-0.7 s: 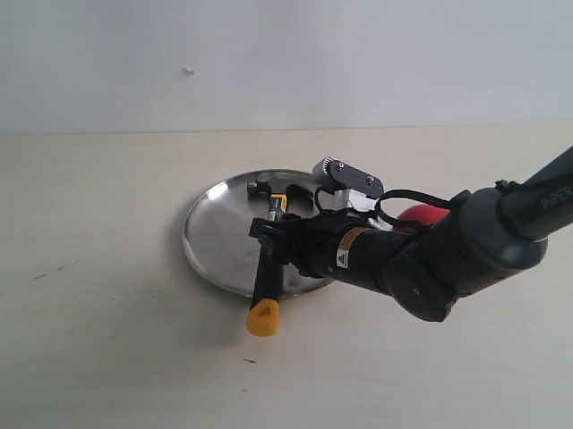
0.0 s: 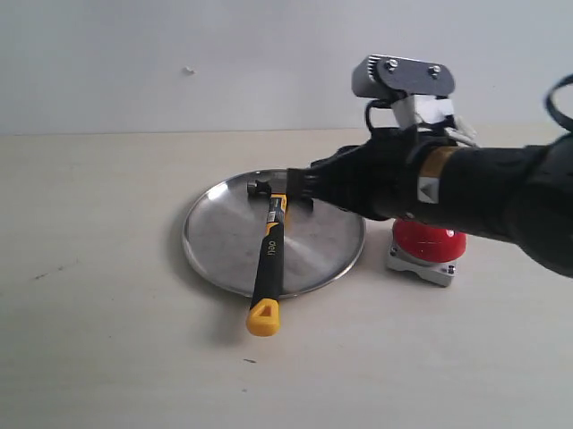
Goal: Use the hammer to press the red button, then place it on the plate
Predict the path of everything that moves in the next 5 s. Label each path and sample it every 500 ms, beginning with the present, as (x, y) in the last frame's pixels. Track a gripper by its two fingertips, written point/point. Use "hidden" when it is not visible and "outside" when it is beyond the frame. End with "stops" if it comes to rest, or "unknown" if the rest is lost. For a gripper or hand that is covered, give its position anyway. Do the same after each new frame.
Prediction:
robot's right gripper: (312, 173)/(313, 173) (407, 208)/(408, 208) (430, 191)/(431, 191) outside outside outside outside stops

